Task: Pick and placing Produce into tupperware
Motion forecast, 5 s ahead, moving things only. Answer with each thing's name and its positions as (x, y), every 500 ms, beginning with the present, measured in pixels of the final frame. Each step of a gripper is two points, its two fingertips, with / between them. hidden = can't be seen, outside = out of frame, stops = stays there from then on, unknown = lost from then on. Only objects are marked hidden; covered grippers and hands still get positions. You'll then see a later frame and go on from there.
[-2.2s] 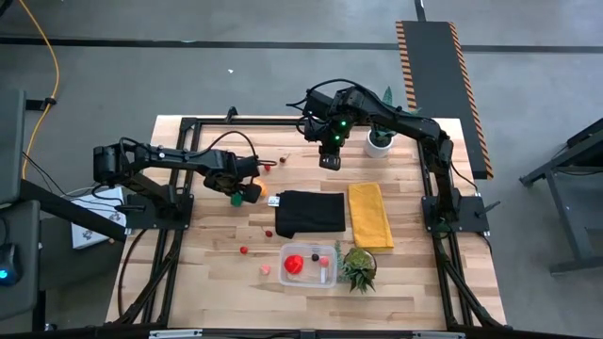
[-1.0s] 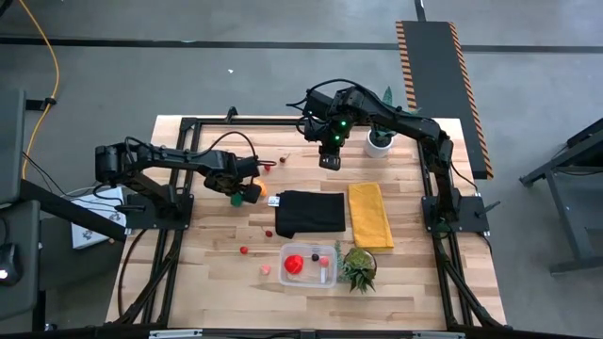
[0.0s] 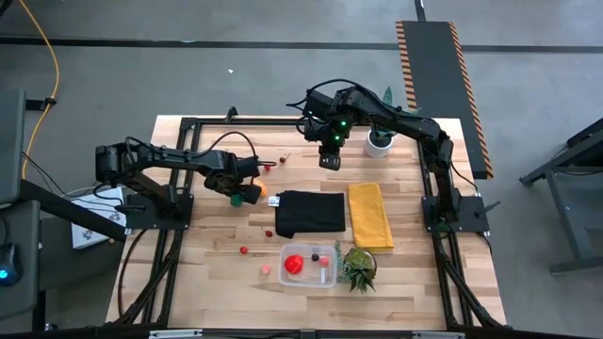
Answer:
green toy vegetable: (236, 199) (237, 201) (238, 203) (238, 204) hidden hidden hidden (274, 182) (275, 204) (277, 226) (276, 246)
robot's left gripper: (233, 194)/(244, 198) (233, 196)/(245, 200) (234, 201)/(246, 205) (237, 197)/(248, 203) (255, 179)/(264, 186) (266, 167)/(274, 176) (272, 168)/(278, 177) (275, 176)/(277, 186) (276, 197)/(274, 209) (281, 222)/(277, 235) (283, 243)/(278, 258)
robot's right gripper: (322, 159)/(323, 154) (322, 159)/(323, 154) (319, 150)/(319, 145) (324, 133)/(325, 128) (333, 122)/(335, 117) (354, 97)/(356, 92) (375, 87)/(378, 83) (386, 85)/(389, 81) (387, 85)/(390, 82) (379, 98)/(382, 95) (374, 112)/(377, 108)

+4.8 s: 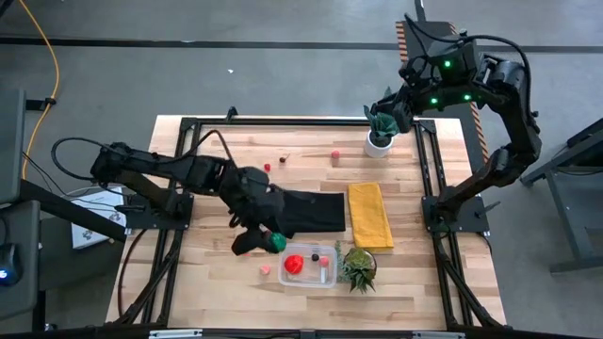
green toy vegetable: (277, 242) (275, 252) (279, 253) (284, 252) (288, 257) (291, 263) (293, 261) (296, 256) (303, 253) (304, 253) hidden
robot's left gripper: (283, 237)/(278, 251) (282, 247)/(278, 262) (285, 247)/(282, 263) (290, 245)/(287, 261) (292, 256)/(289, 272) (296, 260)/(294, 277) (295, 249)/(295, 266) (296, 250)/(297, 266) (307, 244)/(307, 261) (307, 241)/(308, 258) (315, 241)/(315, 257)
robot's right gripper: (375, 109)/(378, 105) (373, 116)/(376, 112) (371, 123)/(374, 119) (371, 126)/(373, 122) (372, 126)/(374, 121) (373, 126)/(376, 121) (384, 122)/(385, 117) stops

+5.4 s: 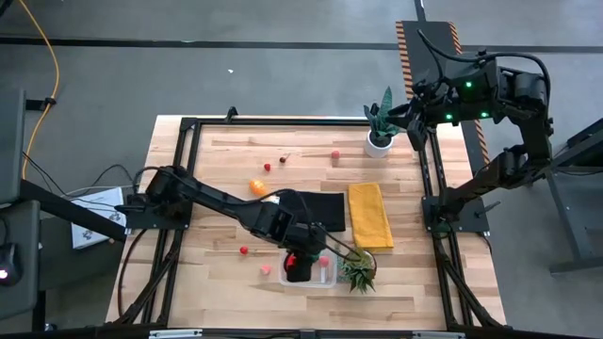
robot's left gripper: (314, 244)/(314, 260) (313, 252)/(313, 267) (313, 253)/(312, 269) (313, 253)/(312, 269) (313, 253)/(312, 269) (313, 253)/(312, 269) (313, 253)/(312, 269) (310, 256)/(309, 271) (309, 255)/(308, 271) (306, 256)/(304, 271) (301, 259)/(300, 274)

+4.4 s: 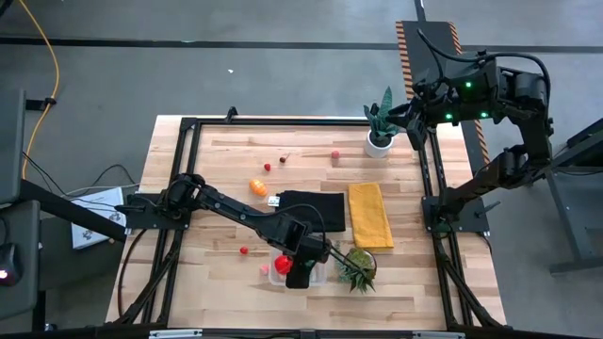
robot's left gripper: (307, 256)/(306, 271) (302, 259)/(300, 274) (301, 259)/(300, 274) (301, 258)/(299, 278) (304, 259)/(302, 273) (309, 258)/(308, 263) (304, 227)/(304, 227) (291, 190)/(291, 190) (271, 152)/(271, 153) (242, 137)/(242, 137) (234, 161)/(234, 161)
robot's right gripper: (386, 120)/(388, 115) (386, 120)/(388, 115) (386, 120)/(388, 115) (386, 120)/(388, 115) (386, 120)/(388, 115) (386, 122)/(389, 117) (386, 123)/(388, 119) (385, 122)/(387, 117) (368, 121)/(371, 117) (339, 128)/(342, 123) (317, 150)/(319, 145)

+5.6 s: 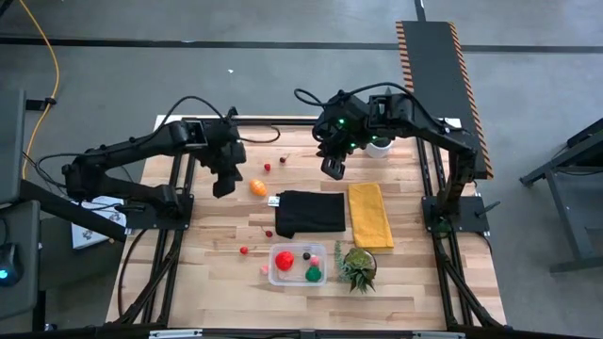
robot's left gripper: (241, 179)/(241, 179) (242, 151)/(242, 151) (242, 149)/(242, 149) (243, 150)/(243, 150) (251, 158)/(251, 158) (256, 175)/(260, 173) (255, 183)/(266, 176) (248, 183)/(258, 175) stops
robot's right gripper: (318, 155)/(320, 149) (319, 152)/(321, 146) (321, 147)/(323, 142) (346, 143)/(346, 138) (377, 143)/(376, 140) (374, 157)/(374, 156) (376, 172)/(376, 171) (379, 164)/(379, 163) stops

